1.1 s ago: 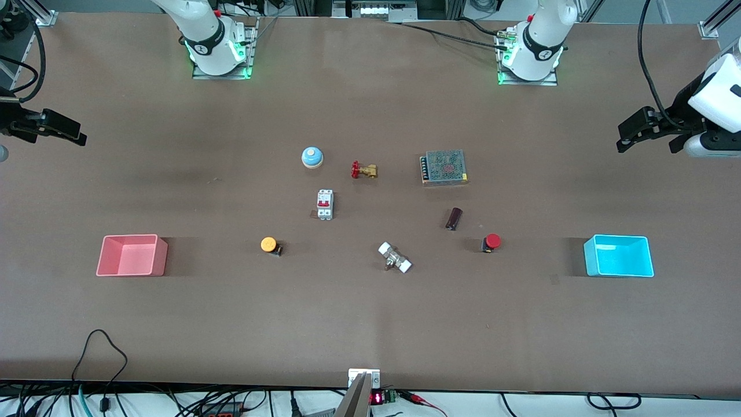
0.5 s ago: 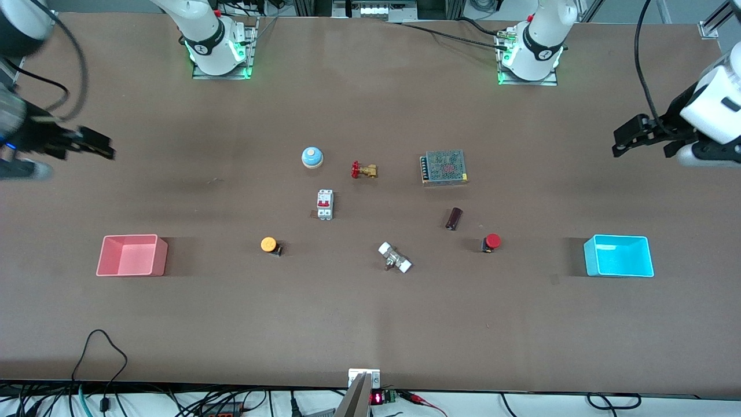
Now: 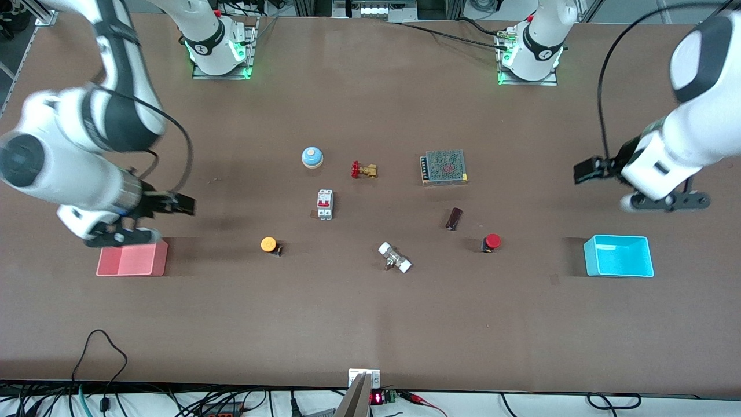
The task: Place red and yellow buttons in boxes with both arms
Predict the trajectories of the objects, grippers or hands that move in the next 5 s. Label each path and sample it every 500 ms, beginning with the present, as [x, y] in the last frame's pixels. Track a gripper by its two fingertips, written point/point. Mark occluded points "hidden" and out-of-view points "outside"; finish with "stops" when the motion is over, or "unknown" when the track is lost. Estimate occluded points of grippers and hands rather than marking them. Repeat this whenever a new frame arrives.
yellow push button: [271, 246] [271, 246] [271, 246] [271, 246] [271, 246] [271, 246] [268, 247] [222, 263] [162, 266] [115, 261] [116, 254]
red push button: [491, 243] [491, 243] [491, 243] [491, 243] [491, 243] [503, 247] [542, 258] [598, 263] [622, 261] [624, 256] [615, 253]
robot's left gripper: [577, 179]/[619, 178] [520, 223]/[556, 219] [484, 238]/[515, 233] [477, 240]/[506, 236] [482, 242]/[497, 240] [493, 245]/[507, 243] [532, 256]/[546, 254] [594, 264]/[610, 263] [623, 257]/[638, 257] [615, 253]/[630, 253] [608, 252]/[628, 253]
robot's right gripper: [152, 214]/[189, 211] [212, 233]/[246, 230] [236, 242]/[270, 240] [250, 245]/[282, 244] [250, 245]/[282, 244] [256, 245]/[278, 244] [261, 245]/[275, 245] [236, 259]/[251, 259] [134, 265]/[149, 266] [110, 257]/[126, 258] [114, 248]/[129, 249]

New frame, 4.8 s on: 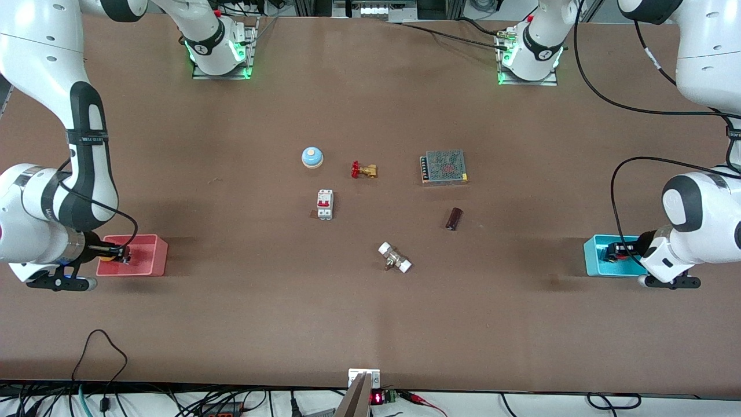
yellow push button: [113, 256] [121, 251] [124, 253] [128, 255] stops
robot's left gripper: [609, 252]/[624, 252] [615, 261]/[646, 262] [627, 269]/[665, 270] [620, 251]/[662, 255] [654, 207]/[703, 210] [648, 165]/[697, 170] [645, 148]/[694, 153] [654, 129]/[704, 131] [646, 136]/[696, 139] [645, 148]/[695, 151] [644, 147]/[694, 150]
robot's right gripper: [110, 251]/[125, 252] [118, 245]/[132, 247] [121, 248]/[135, 249] [124, 249]/[138, 251] [128, 251]/[142, 252] [116, 252]/[147, 256] [91, 252]/[125, 256] [77, 222]/[116, 222] [34, 155]/[80, 155] [44, 156]/[89, 157] [42, 147]/[88, 148]

